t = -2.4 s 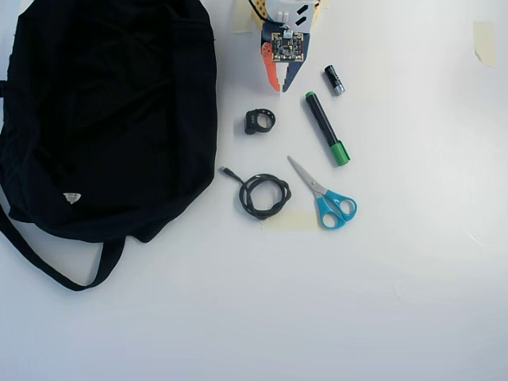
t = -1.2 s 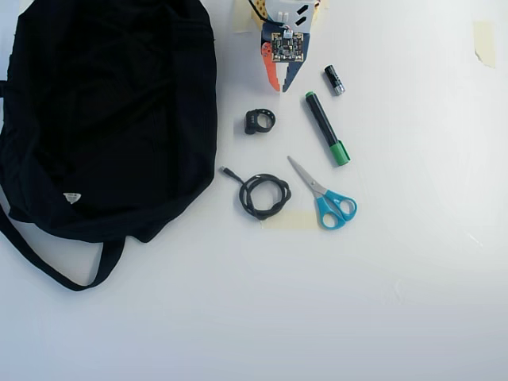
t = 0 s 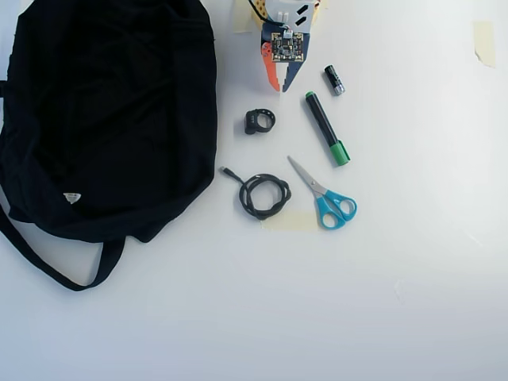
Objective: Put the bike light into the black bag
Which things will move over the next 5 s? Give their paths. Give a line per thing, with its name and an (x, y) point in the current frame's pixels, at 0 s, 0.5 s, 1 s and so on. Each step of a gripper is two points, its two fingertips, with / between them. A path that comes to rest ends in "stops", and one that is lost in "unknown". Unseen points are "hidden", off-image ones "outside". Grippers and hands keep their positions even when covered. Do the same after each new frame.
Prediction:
orange and blue gripper: (279, 90)/(284, 91) (279, 90)/(284, 91) (279, 90)/(284, 91) (279, 90)/(284, 91) (279, 90)/(284, 91) (278, 93)/(284, 94) (281, 107)/(287, 109) (294, 118)/(302, 119) (299, 125)/(307, 126) (301, 134)/(310, 136) (286, 118)/(294, 119)

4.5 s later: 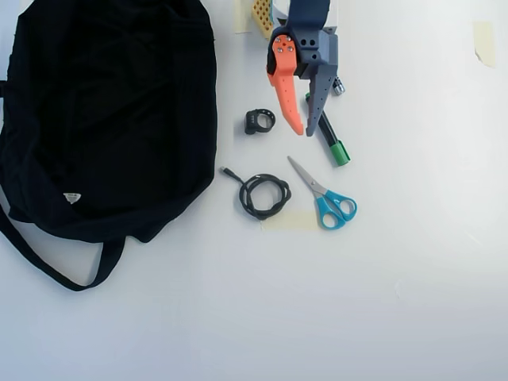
orange and blue gripper: (301, 134)/(310, 136) (286, 118)/(294, 119) (274, 104)/(281, 105) (267, 104)/(273, 105) (260, 114)/(269, 115) (233, 113)/(261, 115) (223, 115)/(262, 117) (225, 119)/(261, 119) (233, 120)/(261, 121) (242, 121)/(261, 123) (248, 121)/(260, 124)

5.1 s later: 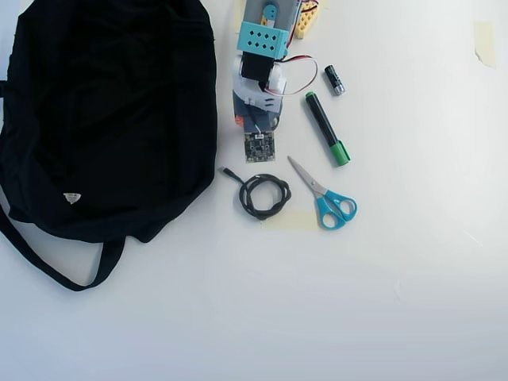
black bike light with ring strap: (263, 121) (269, 112) (270, 98) (247, 86) (198, 78) (148, 70) (109, 71) (106, 75) stops
orange and blue gripper: (248, 121)/(260, 124) (254, 113)/(266, 115) (254, 102)/(267, 104) (230, 90)/(244, 93) (183, 78)/(195, 83) (136, 66)/(145, 73) (100, 66)/(107, 74) (103, 79)/(113, 91) (182, 107)/(195, 114) (243, 94)/(252, 98) (270, 95)/(277, 98)

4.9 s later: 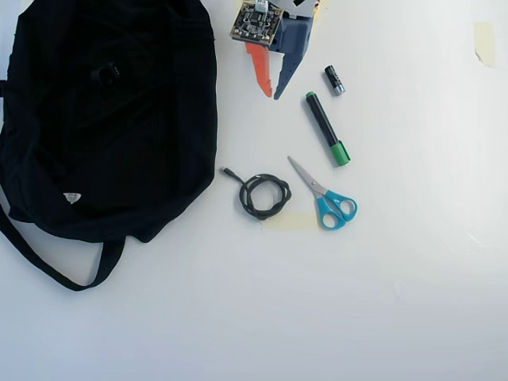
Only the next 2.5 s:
orange and blue gripper: (269, 96)/(276, 99) (274, 85)/(280, 87) stops

